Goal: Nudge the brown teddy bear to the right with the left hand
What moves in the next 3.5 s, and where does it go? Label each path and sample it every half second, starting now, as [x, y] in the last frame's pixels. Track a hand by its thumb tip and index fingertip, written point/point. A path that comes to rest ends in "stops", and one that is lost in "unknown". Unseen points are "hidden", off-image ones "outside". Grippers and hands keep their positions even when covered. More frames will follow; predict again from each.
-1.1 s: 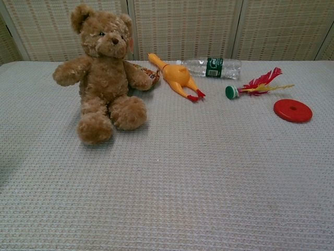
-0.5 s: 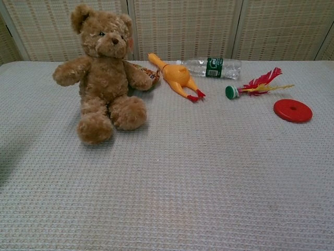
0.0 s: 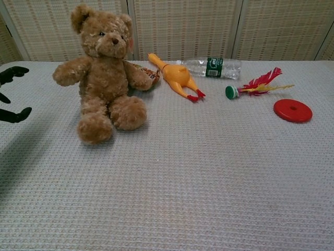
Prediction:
left robot hand: [30, 109]/[28, 70] [54, 92]/[42, 58] [67, 83]/[55, 56] [68, 78]/[61, 58] [71, 79]/[66, 62] [75, 86]/[71, 70] [76, 85]/[72, 69] [71, 80]/[66, 50]

